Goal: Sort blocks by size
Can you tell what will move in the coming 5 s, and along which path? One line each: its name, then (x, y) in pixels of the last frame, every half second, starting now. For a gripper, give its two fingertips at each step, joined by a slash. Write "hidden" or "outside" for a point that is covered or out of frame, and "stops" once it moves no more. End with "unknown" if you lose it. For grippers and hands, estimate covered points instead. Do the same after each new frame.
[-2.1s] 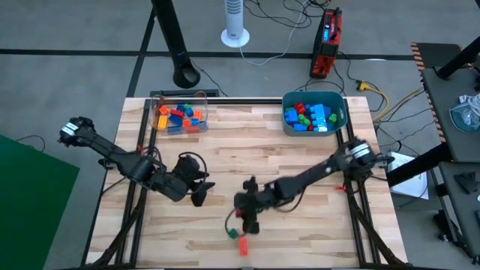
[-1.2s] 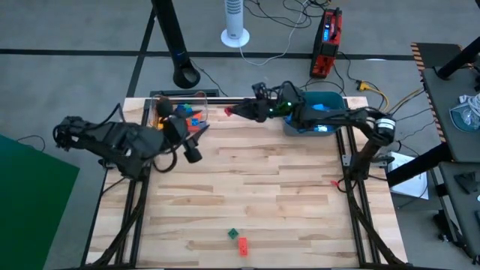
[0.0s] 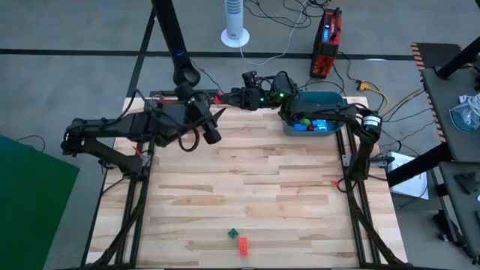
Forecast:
small red block: (218, 100) (219, 100) (219, 100) (212, 98) (193, 90) hidden hidden hidden (168, 124) stops
left gripper: (226, 108)/(216, 95) (225, 107)/(217, 96) (223, 105)/(217, 98) (214, 102)/(209, 96) (194, 94)/(191, 89) (177, 110)/(174, 105) (182, 128)/(178, 123) (192, 146)/(189, 139) (201, 164)/(199, 155) (213, 211)/(210, 202) (221, 233)/(219, 223)
right gripper: (219, 102)/(220, 97) (219, 102)/(220, 97) (220, 103)/(220, 97) (219, 93)/(219, 90) (219, 92)/(219, 89) (220, 98)/(220, 95) (230, 120)/(230, 118) (244, 146)/(244, 144) (257, 172)/(257, 170) (271, 208)/(271, 205) (268, 209)/(268, 206)

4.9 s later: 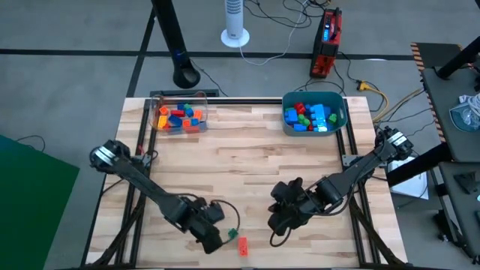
small green block: (233, 234) hidden (254, 196) (261, 180) hidden hidden hidden (251, 162) (254, 157) stops
left gripper: (218, 232)/(216, 222) (234, 238)/(231, 229) (234, 225)/(231, 216) (241, 206)/(238, 193) (236, 189)/(233, 177) (232, 172)/(227, 161) (229, 158)/(223, 149) (231, 164)/(227, 152) (241, 166)/(238, 148) (253, 164)/(249, 142) (258, 163)/(254, 141)
right gripper: (269, 209)/(269, 206) (268, 208)/(268, 206) (270, 207)/(270, 203) (277, 198)/(279, 191) (271, 193)/(273, 185) (264, 188)/(267, 180) (259, 182)/(262, 173) (252, 171)/(255, 161) (253, 165)/(257, 153) (255, 161)/(259, 149) (252, 161)/(257, 150)

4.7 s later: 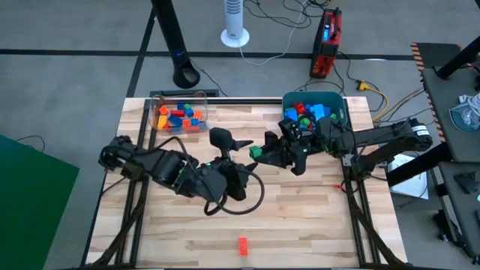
small green block: (256, 151) (251, 155) (251, 153) hidden hidden hidden hidden hidden hidden (190, 117) (190, 117)
left gripper: (258, 163)/(253, 141) (258, 163)/(255, 142) (254, 161)/(256, 144) (235, 146)/(235, 134) (211, 129)/(210, 120) (193, 116)/(190, 110) (197, 116)/(193, 110) (201, 117)/(197, 110) (207, 126)/(202, 117) (216, 166)/(212, 156) (218, 186)/(213, 177)
right gripper: (255, 160)/(259, 148) (251, 162)/(255, 151) (250, 160)/(254, 150) (251, 157)/(255, 148) (253, 154)/(256, 146) (255, 152)/(258, 145) (257, 156)/(260, 150) (259, 161)/(262, 154) (260, 168)/(263, 162) (259, 187)/(261, 180) (250, 220)/(252, 211)

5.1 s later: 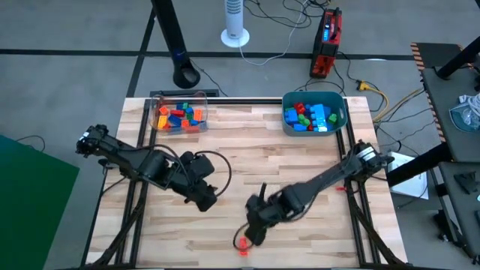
long orange block: (243, 246) hidden hidden hidden (243, 214) (243, 214) (242, 214) hidden hidden hidden (210, 119)
left gripper: (217, 189)/(212, 180) (213, 195)/(206, 184) (213, 192)/(206, 182) (214, 190)/(206, 179) (208, 181)/(199, 168) stops
right gripper: (248, 227)/(250, 218) (242, 251)/(244, 239) (242, 236)/(243, 225) (242, 222)/(243, 211) (240, 218)/(243, 207) (240, 220)/(243, 208) (240, 220)/(243, 208) (235, 207)/(238, 196) (226, 179)/(228, 170) (219, 156)/(221, 147) (213, 133)/(214, 125)

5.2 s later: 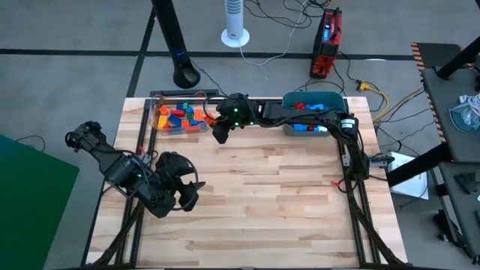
long orange block: (210, 119) (204, 117) (199, 115) (193, 113) (196, 113) (198, 113) (195, 110) (194, 109) (195, 110) (197, 112) (199, 114)
left gripper: (205, 182)/(197, 169) (207, 177)/(198, 164) (209, 172)/(199, 159) (211, 167)/(200, 154) (204, 161)/(194, 148) (198, 156)/(188, 141) (197, 153)/(186, 139) (196, 151)/(185, 137) (196, 151)/(185, 137) (197, 152)/(186, 138) (199, 154)/(187, 140)
right gripper: (210, 124)/(211, 116) (204, 123)/(207, 115) (199, 122)/(203, 114) (193, 121)/(199, 113) (195, 120)/(201, 113) (198, 120)/(203, 113) (195, 117)/(201, 109) (193, 115)/(200, 106) stops

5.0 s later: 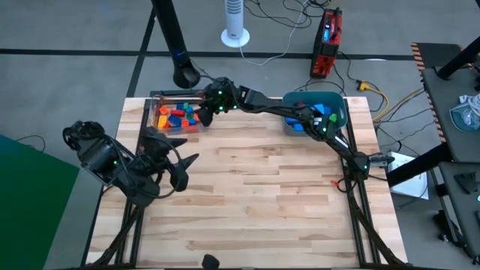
left gripper: (199, 154)/(187, 140) (208, 164)/(197, 149) (209, 166)/(198, 150) (212, 169)/(201, 153) (202, 175)/(196, 155) (197, 180)/(193, 158) (196, 182)/(197, 160) (181, 163)/(183, 144) (166, 145)/(169, 128) (169, 149)/(171, 133) (175, 150)/(176, 136)
right gripper: (194, 113)/(199, 106) (192, 127)/(194, 121) (191, 125)/(194, 120) (197, 120)/(198, 116) (217, 131)/(217, 128) (232, 145)/(233, 142) (258, 144)/(258, 141) (273, 147)/(273, 144) (283, 151)/(283, 148) (290, 146)/(290, 143) (303, 146)/(303, 143)

